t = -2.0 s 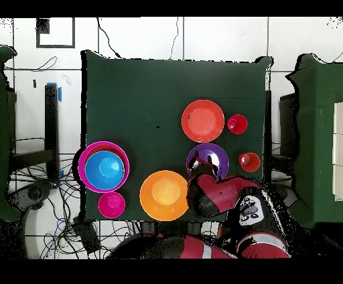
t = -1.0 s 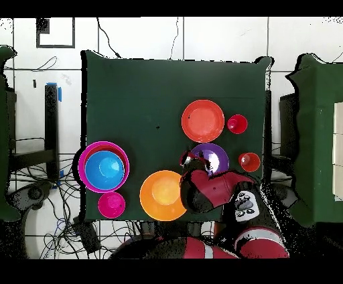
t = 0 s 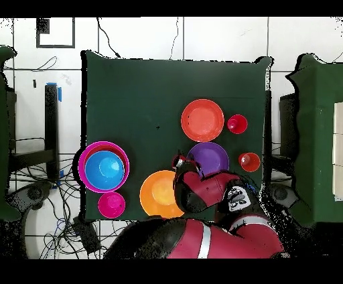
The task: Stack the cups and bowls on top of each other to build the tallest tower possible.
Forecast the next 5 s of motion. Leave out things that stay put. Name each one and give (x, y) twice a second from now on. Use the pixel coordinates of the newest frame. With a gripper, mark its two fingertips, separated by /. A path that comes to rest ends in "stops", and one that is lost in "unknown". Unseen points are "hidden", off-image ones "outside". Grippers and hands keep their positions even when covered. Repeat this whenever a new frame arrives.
purple bowl: (208, 162) (208, 162) (210, 162) (210, 162) (210, 162) (210, 162) (210, 162) (206, 162) (204, 168) (205, 169) (208, 170)
gripper: (182, 151)/(191, 154) (185, 153)/(193, 157) (188, 155)/(197, 159) (192, 154)/(200, 158) (195, 155)/(203, 159) (194, 155)/(202, 159) (192, 155)/(200, 160) (188, 159)/(196, 164) stops

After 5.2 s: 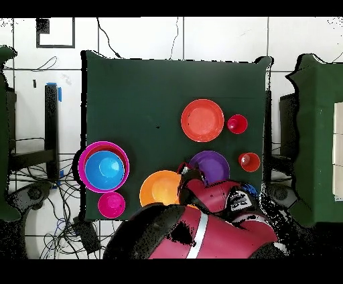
purple bowl: (209, 171) (210, 174) (210, 174) (211, 173) (211, 171) (214, 169) (220, 169) (226, 173) (228, 176) (215, 181) (197, 184)
gripper: (188, 159)/(196, 163) (192, 156)/(200, 160) (191, 156)/(199, 160) (192, 161)/(195, 162) (191, 160)/(194, 162) (193, 159)/(196, 160) (209, 160)/(209, 160) (220, 162)/(220, 162) (217, 166)/(217, 166) (202, 170)/(202, 170) (186, 173)/(186, 173)

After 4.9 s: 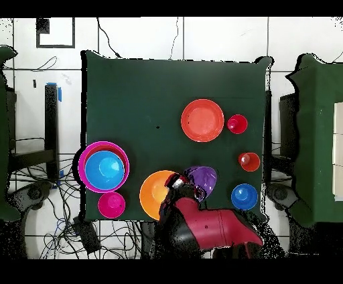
purple bowl: (200, 184) (187, 184) (166, 186) (141, 191) (133, 189) (136, 185) (130, 189) (120, 194) (115, 196) (122, 196) (126, 194)
large orange bowl: (165, 196) (165, 196) (165, 196) (165, 196) (164, 195) (157, 191) (159, 190) (170, 186) (169, 190) stops
gripper: (188, 173)/(188, 173) (176, 173)/(176, 173) (152, 174)/(152, 174) (128, 180)/(128, 180) (121, 176)/(121, 176) (124, 174)/(124, 174) (116, 177)/(116, 177) (105, 183)/(105, 183) (104, 184)/(104, 184) (113, 183)/(113, 183) (118, 179)/(118, 179)

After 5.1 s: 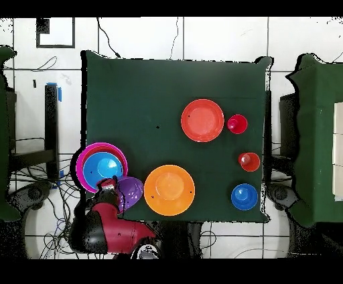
purple bowl: (127, 194) (121, 191) (113, 191) (114, 184) (118, 173) (122, 165) (123, 161) (120, 160) (119, 163) (121, 168) (121, 176)
large magenta bowl: (102, 168) (101, 167) (101, 167) (101, 167) (101, 167) (101, 167) (105, 169) (107, 171) (105, 174) stops
dark red bowl: (103, 168) (102, 167) (102, 167) (102, 167) (102, 167) (102, 167) (106, 168) (107, 171) (106, 174) stops
light blue bowl: (102, 171) (102, 170) (102, 170) (102, 170) (102, 170) (105, 170) (111, 170) (111, 172) (108, 175) stops
gripper: (118, 180)/(118, 180) (115, 177)/(115, 177) (106, 178)/(106, 178) (101, 178)/(101, 178) (108, 163)/(108, 163) (115, 153)/(115, 153) (117, 147)/(117, 147) (113, 147)/(113, 147) (111, 150)/(111, 150) (111, 155)/(111, 155) (112, 161)/(112, 161)

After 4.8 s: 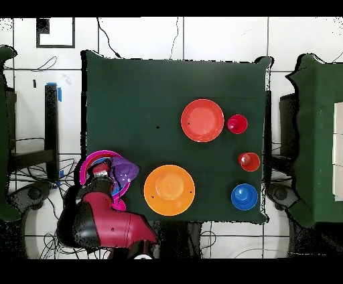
purple bowl: (122, 172) (120, 181) (120, 188) (122, 192) (109, 192) (108, 196) (115, 207) (122, 216) (116, 220) stops
large magenta bowl: (105, 175) (105, 175) (112, 181) (116, 184) (113, 186) (115, 189) (116, 191) (117, 195) (112, 193) stops
dark red bowl: (106, 175) (106, 175) (112, 180) (115, 185) (113, 188) (114, 190) (116, 194) hidden (111, 198) stops
light blue bowl: (107, 177) (107, 177) (115, 184) (119, 190) (111, 190) (112, 193) (116, 200) (119, 208) (114, 210) stops
magenta cup: (113, 208) (113, 208) (113, 211) (111, 214) (110, 219) (111, 221) (118, 222) hidden hidden hidden hidden
gripper: (113, 160)/(113, 160) (110, 167)/(110, 167) (111, 173)/(111, 173) (119, 177)/(119, 177) (121, 178)/(123, 188) (124, 186)/(125, 196) (122, 200)/(123, 211) (134, 199)/(136, 211) (151, 189)/(153, 201) (161, 190)/(163, 202) (212, 192)/(213, 205)

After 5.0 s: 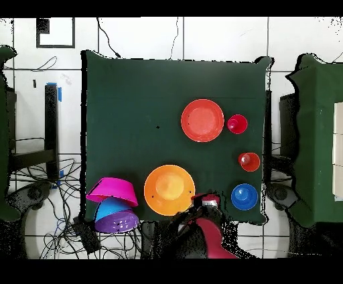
gripper: (218, 194)/(219, 206) (214, 189)/(217, 201) (208, 178)/(211, 189) (186, 163)/(191, 173) (161, 163)/(169, 171) (140, 160)/(149, 166) (126, 157)/(134, 162) (118, 159)/(126, 163) (126, 160)/(133, 165) (142, 167)/(148, 172) (148, 178)/(155, 185)

